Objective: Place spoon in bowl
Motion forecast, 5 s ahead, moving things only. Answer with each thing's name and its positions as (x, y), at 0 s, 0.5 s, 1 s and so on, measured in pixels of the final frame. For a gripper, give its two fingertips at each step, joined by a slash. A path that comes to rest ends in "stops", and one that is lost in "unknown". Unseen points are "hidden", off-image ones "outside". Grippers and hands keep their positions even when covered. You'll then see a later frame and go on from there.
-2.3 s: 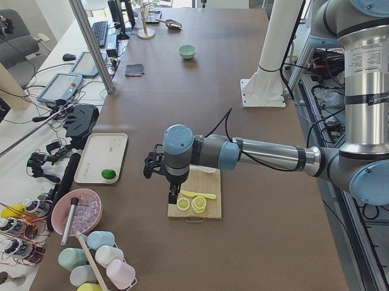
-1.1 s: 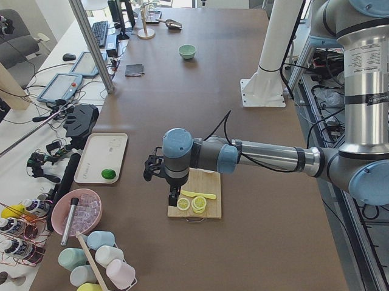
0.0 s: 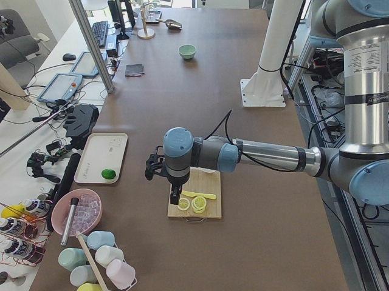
green bowl: (187, 52) (187, 52) (187, 52) (187, 52) (187, 52) (187, 52) (187, 52) (186, 53) (188, 59) (193, 73) (196, 81)
robot's left gripper: (176, 201)/(180, 180) (176, 198)/(181, 177) (174, 191)/(179, 170) (175, 174)/(179, 155) (177, 164)/(181, 146) (177, 162)/(181, 144) (177, 162)/(181, 144) (178, 163)/(181, 145) (185, 161)/(186, 145) (186, 170)/(187, 154) (190, 173)/(191, 160)
robot's right gripper: (204, 6)/(203, 2) (204, 6)/(203, 2) (201, 9)/(200, 5) (194, 21)/(194, 17) (189, 33)/(190, 28) (188, 43)/(189, 38) (189, 49)/(189, 45) (189, 49)/(189, 48) (189, 55)/(189, 55) (195, 70)/(195, 70) (202, 79)/(202, 79)

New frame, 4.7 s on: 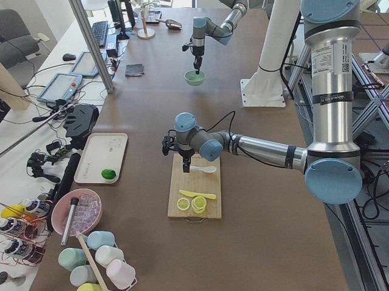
green bowl: (194, 78) (197, 83) (199, 86) stops
white spoon: (203, 169) (203, 169) (203, 169) (203, 169) (203, 166) (200, 142) (197, 117) (194, 92) (195, 89) stops
robot's left gripper: (187, 171)/(189, 156) (191, 174)/(193, 160) (194, 174)/(196, 162) (195, 174)/(197, 164) (197, 170)/(197, 165) (196, 156)/(196, 155) (186, 115)/(186, 114) (189, 92)/(189, 91) (191, 86)/(191, 85) (190, 88)/(191, 79) (179, 97)/(183, 87)
robot's right gripper: (198, 75)/(198, 74) (202, 80)/(202, 79) (201, 80)/(203, 78) (200, 78)/(203, 73) (198, 76)/(201, 72) (195, 71)/(198, 67) (190, 55)/(192, 50) (191, 40)/(191, 35) (194, 33)/(194, 28) (195, 31)/(195, 25) (195, 25)/(195, 20)

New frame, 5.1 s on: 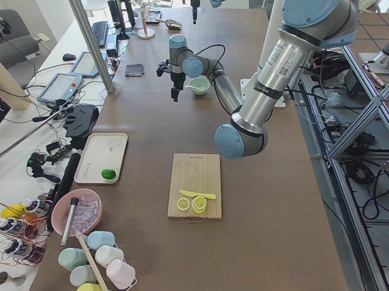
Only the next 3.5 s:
robot's left gripper: (176, 102)/(181, 91) (165, 141)/(175, 129) (173, 169)/(183, 154) (183, 180)/(191, 163) (182, 182)/(189, 164) (177, 186)/(183, 167) (176, 188)/(182, 169) (176, 190)/(182, 170)
robot's right gripper: (195, 25)/(195, 20) (195, 21)/(194, 16) (195, 20)/(195, 15) (194, 17)/(194, 12) (193, 14)/(193, 9) stops

